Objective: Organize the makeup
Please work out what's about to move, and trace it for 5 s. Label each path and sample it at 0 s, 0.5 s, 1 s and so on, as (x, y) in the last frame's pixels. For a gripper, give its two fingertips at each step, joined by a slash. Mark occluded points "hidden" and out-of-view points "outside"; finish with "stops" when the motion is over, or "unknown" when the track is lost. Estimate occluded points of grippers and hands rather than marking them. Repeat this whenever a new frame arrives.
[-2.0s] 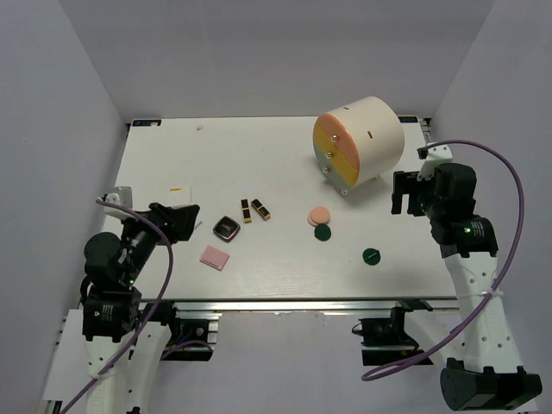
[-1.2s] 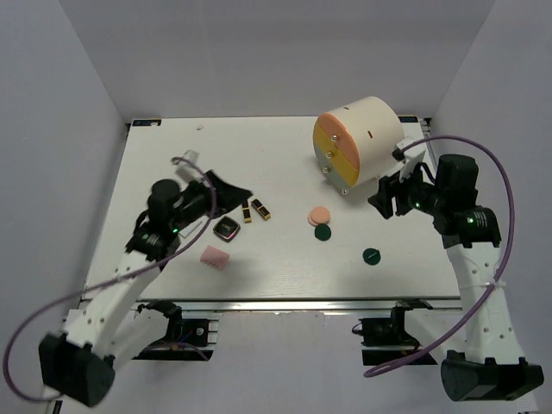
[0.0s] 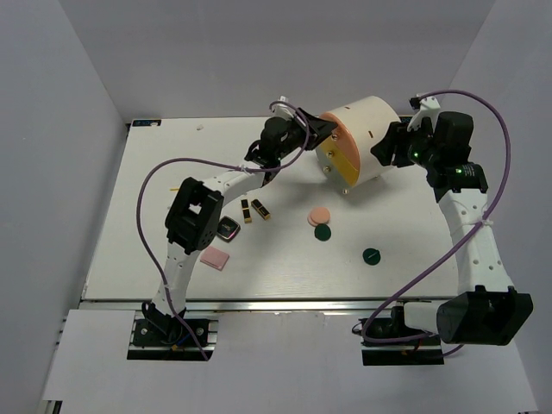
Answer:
orange drawer: (342, 139) (342, 139) (342, 139) (342, 139) (338, 141) (328, 146) stops
dark green round puff: (372, 256) (372, 256) (372, 256) (372, 256) (372, 256) (372, 256) (372, 256) hidden hidden (360, 254) (356, 244)
robot's left gripper: (331, 132)/(336, 125) (332, 138)/(338, 129) (332, 141)/(337, 133) (334, 142)/(338, 136) (335, 140)/(337, 136) (308, 154)/(311, 150) (305, 160)/(313, 150) (273, 168)/(283, 159) (240, 202)/(254, 193) (242, 210)/(255, 202) (260, 217)/(273, 211)
robot's right gripper: (372, 149)/(387, 146) (380, 146)/(395, 144) (378, 152)/(393, 150) (378, 154)/(392, 152) (377, 159)/(392, 158) (369, 175)/(390, 169) (359, 204)/(375, 190) (356, 257)/(366, 240) (371, 267)/(381, 252) (369, 262)/(372, 257) (364, 252)/(364, 252)

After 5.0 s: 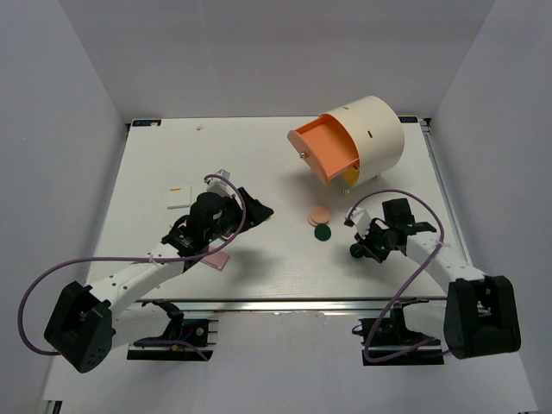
dark green round puff: (357, 250) (349, 177) (336, 138) (331, 148) (330, 151) (330, 151) hidden (330, 151) stops
peach round puff: (320, 215) (320, 215) (320, 215) (321, 215) (323, 215) (318, 210) (326, 168) (337, 136) (335, 157) stops
robot's left gripper: (259, 216)/(272, 210) (269, 224)/(283, 219) (289, 218)/(303, 215) (311, 213)/(322, 211) (315, 215)/(320, 214) (313, 212)/(314, 212) (310, 179)/(311, 179) (324, 132)/(334, 131) (312, 121)/(328, 119) (245, 157)/(265, 152) (234, 203)/(252, 196)
robot's right gripper: (365, 253)/(365, 253) (355, 181)/(355, 181) (341, 145)/(342, 144) (342, 145)/(356, 134) (356, 163)/(371, 154) (354, 183)/(376, 170) (360, 202)/(360, 202) (352, 225)/(361, 214) (338, 242)/(348, 230) (324, 241)/(337, 234) (321, 235)/(329, 230)

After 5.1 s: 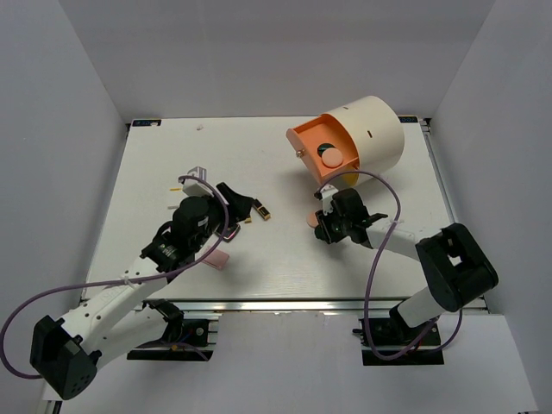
dark green round puff: (322, 232) (330, 229) (328, 164) (322, 151) (319, 160) stops
peach round puff: (317, 220) (317, 220) (317, 220) (317, 220) (317, 220) (317, 220) (317, 220) (317, 220) (317, 220) (320, 221) (313, 231)
robot's left gripper: (234, 205)/(252, 199) (257, 224)/(275, 218) (282, 220)/(300, 216) (287, 222)/(305, 218) (287, 221)/(305, 218) (290, 222)/(307, 220) (290, 218)/(308, 218) (289, 218)/(307, 217) (301, 214)/(317, 214) (309, 218)/(316, 218) (307, 228)/(307, 228)
robot's right gripper: (322, 234)/(328, 231) (332, 232)/(332, 232) (330, 166)/(330, 166) (327, 151)/(329, 150) (325, 156)/(340, 146) (343, 159)/(348, 154) (352, 216)/(369, 201) (356, 223)/(371, 215) stops

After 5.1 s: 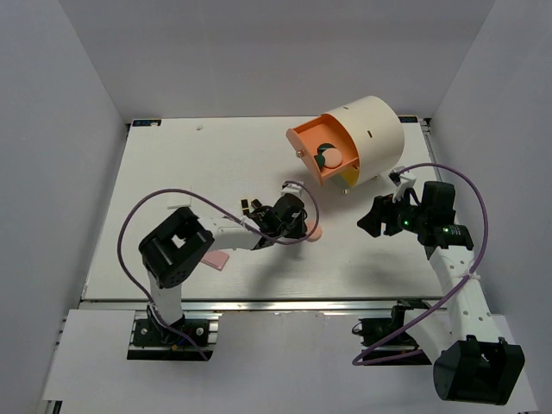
orange drawer: (323, 148) (323, 148) (323, 148) (323, 148) (323, 148) (323, 148) (324, 147) (328, 145) (339, 140) stops
peach round puff: (312, 232) (323, 187) (330, 144) (321, 147) (321, 147) hidden hidden hidden hidden hidden hidden
robot's left gripper: (306, 228)/(306, 228) (316, 183)/(316, 183) (321, 138)/(321, 138) (313, 126)/(331, 127) (267, 150)/(284, 148) (246, 191)/(269, 186) (236, 196)/(259, 190) (239, 199)/(262, 193) (244, 198)/(266, 192) stops
robot's right gripper: (358, 222)/(373, 216) (357, 223)/(371, 216) (357, 223)/(370, 215) (356, 223)/(369, 212) (345, 200)/(345, 200) (305, 174)/(309, 170) (304, 155)/(308, 152) (316, 143)/(320, 140) (327, 133)/(330, 131) (308, 146)/(313, 139) (318, 151)/(319, 149)

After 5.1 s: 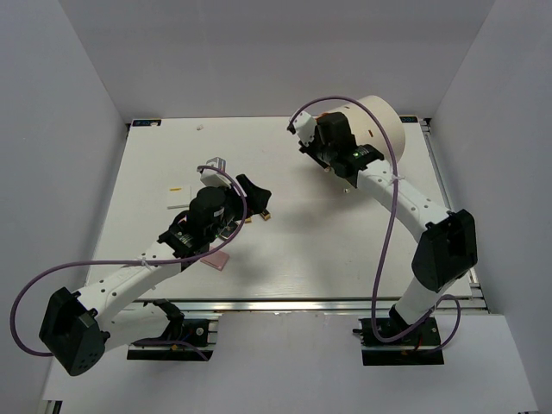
yellow drawer: hidden (338, 154) (338, 154) (338, 154) (338, 154) (338, 153) (338, 153) (338, 153) (329, 158) stops
robot's left gripper: (247, 197)/(269, 191) (255, 197)/(277, 192) (281, 184)/(300, 179) (312, 169)/(325, 161) (325, 161)/(332, 154) (326, 158)/(331, 151) (330, 155)/(334, 150) (331, 153)/(333, 149) (309, 163)/(312, 160) (298, 170)/(309, 157) (249, 169)/(271, 157)
robot's right gripper: (319, 151)/(321, 148) (338, 147)/(340, 145) (325, 159)/(335, 146) (359, 136)/(361, 134) (374, 149)/(375, 149) (375, 152)/(376, 151) (374, 155)/(376, 154) (374, 157)/(376, 156) (373, 159)/(375, 158) (365, 169)/(377, 161) (320, 199)/(326, 186)

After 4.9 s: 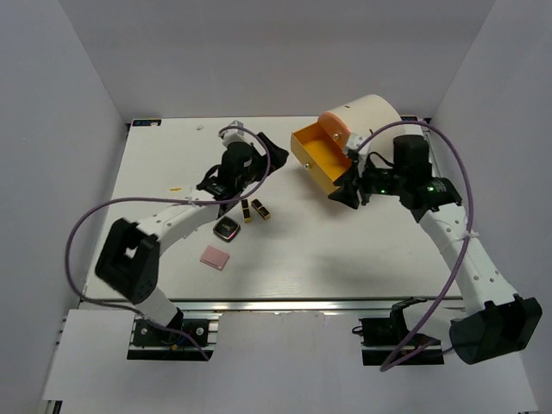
black and gold lipstick: (260, 210) (260, 210) (260, 210) (260, 210) (262, 204) (285, 179) (327, 146) (328, 171) stops
robot's left gripper: (265, 164)/(285, 152) (205, 216)/(229, 203) (192, 227)/(215, 213) (192, 228)/(214, 213) (195, 227)/(217, 212) (203, 230)/(225, 217) (210, 228)/(231, 216) (211, 227)/(233, 216) (214, 228)/(237, 217) (223, 216)/(248, 208) (228, 209)/(253, 205)
robot's right gripper: (328, 195)/(333, 183) (288, 214)/(300, 197) (262, 209)/(276, 195) (259, 216)/(272, 204) (265, 211)/(269, 207) (284, 169)/(288, 163) (325, 147)/(330, 142) (325, 156)/(337, 145) (319, 157)/(323, 151) (322, 202)/(326, 194) (331, 207)/(338, 198)

